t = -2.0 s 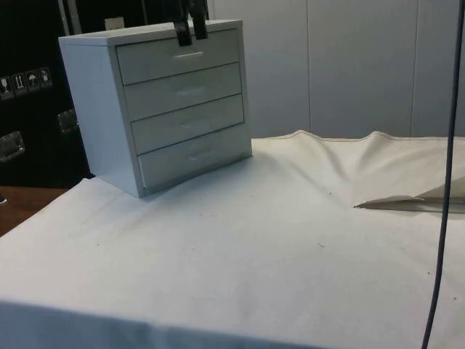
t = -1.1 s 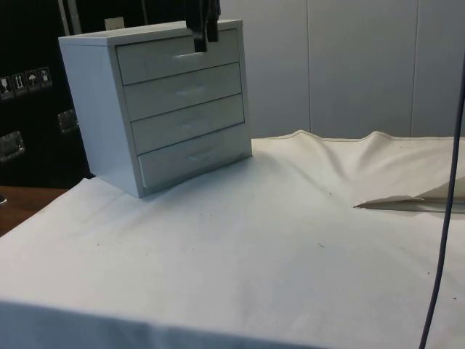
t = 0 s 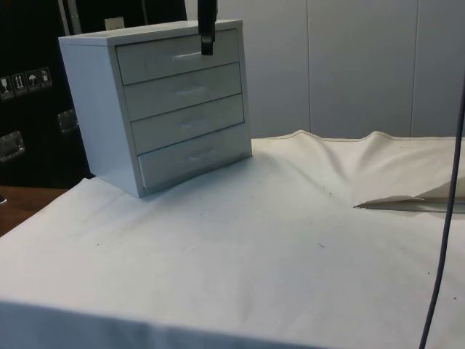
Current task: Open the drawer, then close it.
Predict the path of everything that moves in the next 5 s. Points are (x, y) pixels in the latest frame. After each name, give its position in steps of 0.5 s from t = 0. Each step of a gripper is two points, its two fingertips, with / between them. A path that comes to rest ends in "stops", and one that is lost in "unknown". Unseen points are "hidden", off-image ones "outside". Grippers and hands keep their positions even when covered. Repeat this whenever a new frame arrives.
black robot gripper: (207, 55)/(209, 42) (211, 54)/(208, 41) (212, 53)/(204, 41) (213, 53)/(201, 40) (215, 54)/(197, 40) (215, 57)/(195, 43) (215, 58)/(192, 43) (214, 58)/(188, 41) (215, 60)/(187, 42) (215, 64)/(187, 44) (213, 68)/(187, 47)

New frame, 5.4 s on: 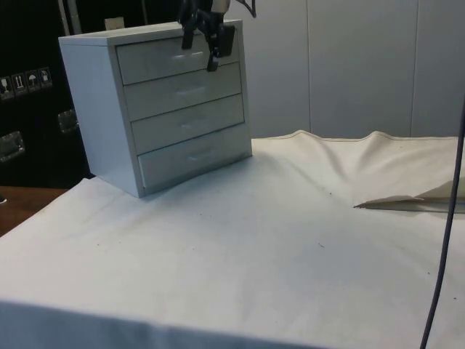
white drawer with handle: (179, 56) (179, 56) (179, 57) (180, 56) (181, 54) (184, 54) (189, 56) (194, 57) (198, 59) (201, 60) (203, 61)
black robot gripper: (211, 71)/(187, 49) (207, 71)/(188, 53) (203, 72)/(189, 58) (199, 70)/(190, 60) (196, 63)/(192, 58) (199, 62)/(196, 58) (211, 64)/(209, 60) (223, 66)/(219, 63) (231, 68)/(228, 64) (238, 69)/(234, 65) (243, 70)/(239, 66)

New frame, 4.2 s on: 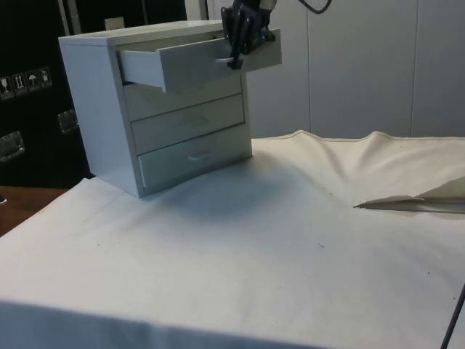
white drawer with handle: (199, 60) (202, 60) (204, 61) (205, 61) (203, 73) (203, 77) stops
black robot gripper: (235, 68)/(231, 65) (240, 69)/(236, 66) (245, 70)/(241, 67) (246, 71)/(242, 67) (250, 71)/(239, 61) (259, 78)/(238, 60) (268, 85)/(238, 61) (277, 95)/(241, 67) (285, 108)/(247, 80) (292, 116)/(253, 88) (295, 120)/(257, 94)

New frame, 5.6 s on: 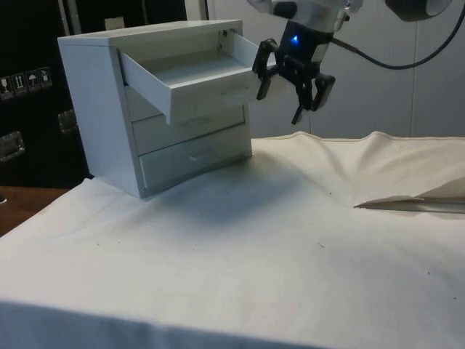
black robot gripper: (295, 123)/(260, 99) (281, 120)/(271, 112) (278, 118)/(275, 116) (275, 116)/(272, 114) (271, 111)/(268, 109) (265, 105)/(263, 103) (260, 99)/(257, 97) (253, 94)/(251, 91) (247, 88)/(244, 86) (244, 86)/(241, 83) (243, 85)/(240, 83)

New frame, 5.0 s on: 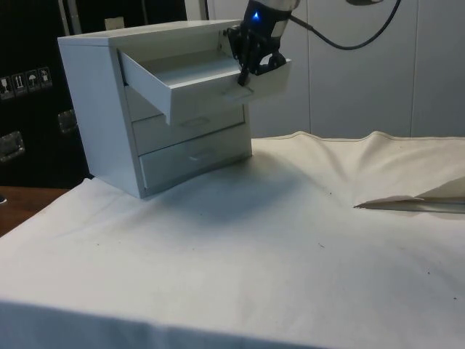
white drawer with handle: (203, 77) (203, 77) (203, 77) (202, 76) (202, 75) (200, 72) (198, 68) (196, 65) (195, 62) (192, 59) (190, 58)
black robot gripper: (243, 85)/(240, 83) (243, 89)/(240, 87) (242, 89)/(239, 87) (240, 86)/(237, 84) (238, 82)/(235, 80) (233, 74)/(230, 72) (229, 67)/(226, 65) (225, 62)/(222, 60) (222, 58)/(219, 56) (217, 54)/(214, 52) (211, 52)/(208, 50)

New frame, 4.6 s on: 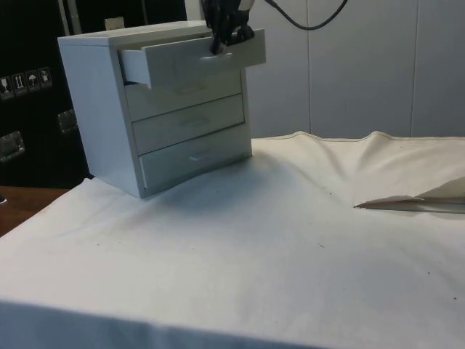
white drawer with handle: (192, 58) (190, 57) (187, 57) (185, 57) (182, 57) stops
black robot gripper: (216, 54)/(213, 52) (210, 52)/(207, 49) (204, 51)/(201, 49) (198, 51)/(195, 48) (192, 50)/(189, 48) (191, 50)/(188, 48) (190, 50)/(187, 47) (190, 49)/(187, 47) (195, 50)/(192, 48) (201, 51)/(198, 49) (208, 50)/(205, 48)

